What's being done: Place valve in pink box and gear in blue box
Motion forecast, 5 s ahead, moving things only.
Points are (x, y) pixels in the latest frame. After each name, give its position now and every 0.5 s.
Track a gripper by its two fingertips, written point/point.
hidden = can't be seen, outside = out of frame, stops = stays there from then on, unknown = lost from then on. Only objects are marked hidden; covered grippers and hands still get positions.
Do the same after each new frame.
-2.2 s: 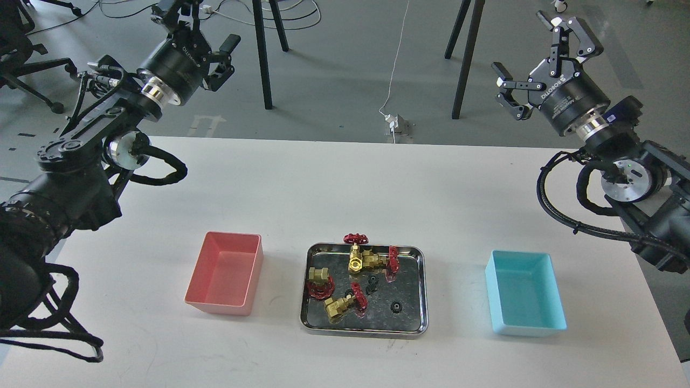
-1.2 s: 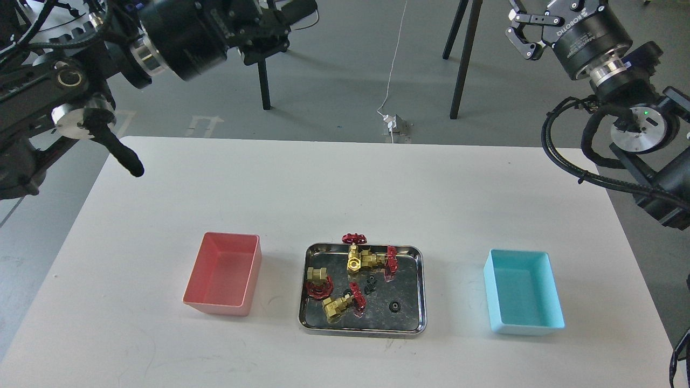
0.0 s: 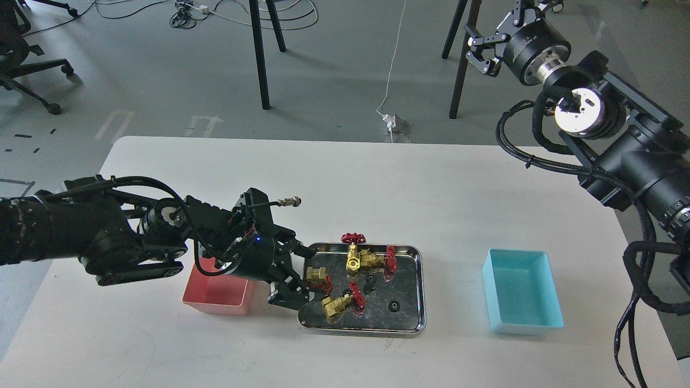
brass valve with red handwheel: (318, 282) (318, 282) (317, 270) (293, 238) (236, 230) (225, 260) (229, 269) stops
robot's left gripper: (316, 298)/(306, 262) (323, 293)/(316, 270) (321, 278)/(320, 275) (303, 222)/(302, 219) (231, 232)/(229, 229) (226, 261)/(224, 257) (233, 276)/(225, 261) (234, 232)/(219, 212) outside/(201, 13) outside outside/(243, 11)
robot's right gripper: outside/(467, 24) outside/(468, 33) outside/(469, 41) outside/(474, 13) outside outside/(484, 2) outside/(486, 3) outside/(438, 40) (373, 188)/(408, 174) (380, 310)/(395, 282) (402, 285)/(415, 260)

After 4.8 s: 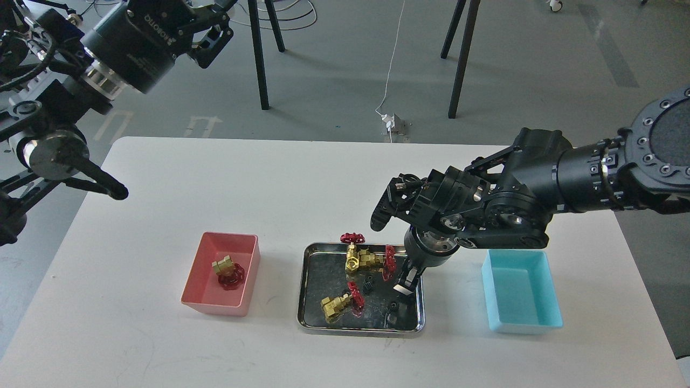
robot's left gripper: outside/(244, 6) outside/(249, 16) outside/(253, 26) outside/(259, 32) outside/(265, 40) (239, 1)/(266, 49) (239, 3)/(266, 51) (241, 4)/(268, 52) stops
robot's right gripper: (400, 285)/(413, 259) (401, 299)/(414, 275) (401, 308)/(415, 285) (388, 311)/(404, 289) (382, 313)/(397, 292) (381, 313)/(394, 295) (385, 313)/(396, 298) (387, 311)/(397, 297) (388, 310)/(395, 301) (388, 309)/(392, 302) (391, 281)/(396, 275)

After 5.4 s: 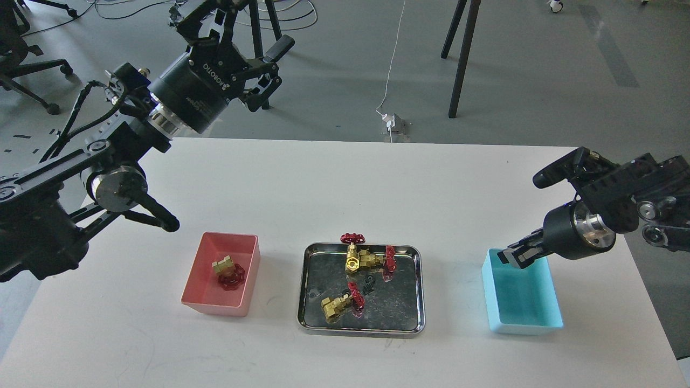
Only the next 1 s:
small black gear: (503, 257) (523, 272) (523, 275)
robot's left gripper: (266, 9)/(293, 57) (277, 15)/(303, 62) outside/(269, 44)
robot's right gripper: (500, 257)/(506, 253) (505, 281)/(539, 264) (460, 87)/(485, 113)

